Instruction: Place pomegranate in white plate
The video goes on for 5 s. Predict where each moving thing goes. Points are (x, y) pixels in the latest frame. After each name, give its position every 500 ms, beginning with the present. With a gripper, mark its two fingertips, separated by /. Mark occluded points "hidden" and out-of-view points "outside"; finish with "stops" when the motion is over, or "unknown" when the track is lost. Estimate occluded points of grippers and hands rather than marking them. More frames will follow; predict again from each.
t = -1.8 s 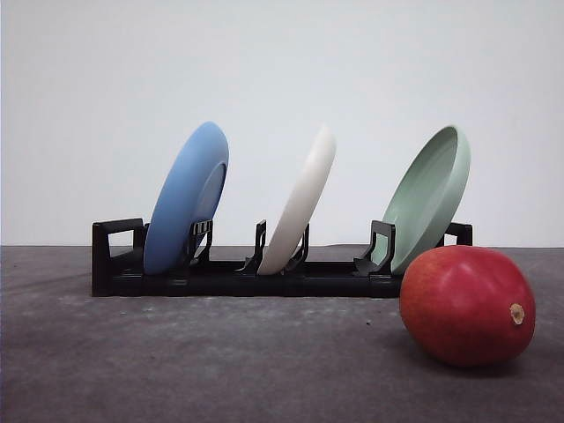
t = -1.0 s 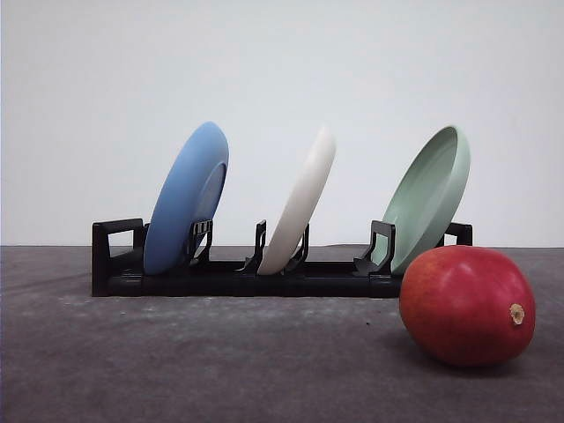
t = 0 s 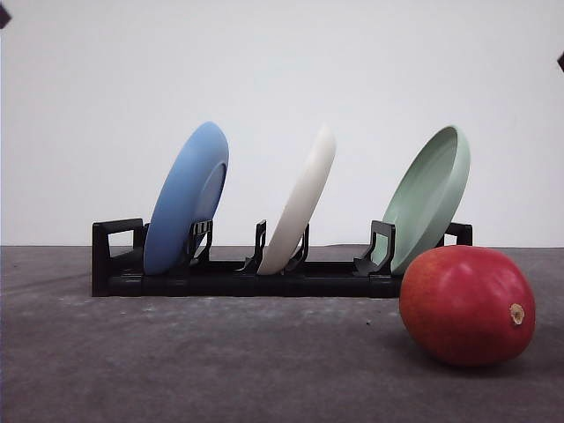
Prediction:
white plate: (298, 201) (298, 201) (298, 201) (298, 201) (298, 201) (295, 200) (293, 187) (293, 148) (259, 136) (213, 133) (179, 139)
robot's left gripper: outside/(2, 9) (34, 15)/outside (207, 66)/(231, 53) (294, 132)/(327, 130) (314, 186)/(345, 189) (324, 185)/(328, 186) (325, 181)/(326, 181) (320, 119)/(320, 118) (311, 18)/(312, 18) outside (210, 121)/(211, 121)

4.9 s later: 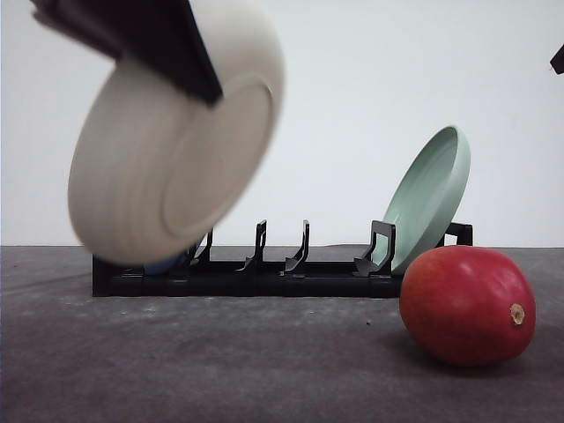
white plate: (176, 131) (194, 191) (212, 251) (229, 308) (229, 331) (229, 344) stops
red pomegranate: (467, 306) (467, 306) (467, 306) (467, 306) (467, 306) (467, 306) (467, 306) (467, 306) (467, 306) (467, 306) (411, 261)
robot's left gripper: (204, 83)/(205, 82) (233, 259)/(233, 261) (231, 302)/(230, 307) (212, 299)/(198, 339) (234, 275)/(229, 330) (171, 114)/(192, 98) (15, 38)/(46, 23) outside/(3, 31) stops
robot's right gripper: (556, 65)/outside (556, 65)/outside (555, 63)/outside (554, 62)/outside (554, 62)/outside (554, 62)/outside (540, 48)/outside (526, 124)/outside (433, 188)/(497, 205) (410, 279)/(490, 292) (422, 322)/(494, 332)

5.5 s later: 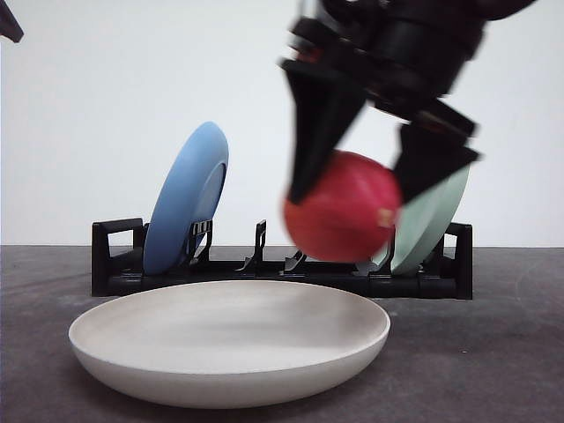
red pomegranate: (343, 206) (242, 262) (240, 283) (231, 289) (231, 293) (238, 296) (236, 296) (234, 295) (231, 293) stops
robot's left gripper: outside/(6, 32) outside/(6, 35) outside/(6, 35) outside/(6, 35) outside/(7, 34) outside outside outside outside outside outside
robot's right gripper: (295, 209)/(353, 229) (188, 275)/(252, 283) (185, 295)/(252, 300) (175, 310)/(262, 313) (179, 149)/(254, 173) (378, 161)/(445, 187) (504, 141)/outside (555, 155)/(560, 157) stops

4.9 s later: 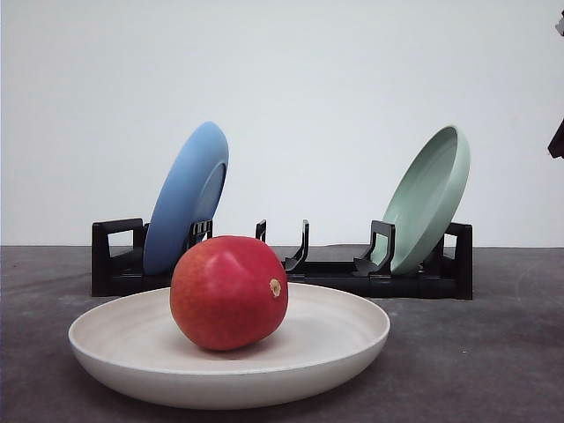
robot's right gripper: (554, 154)/(559, 156) (554, 153)/(559, 155) (554, 153)/(559, 155) outside outside outside outside stops

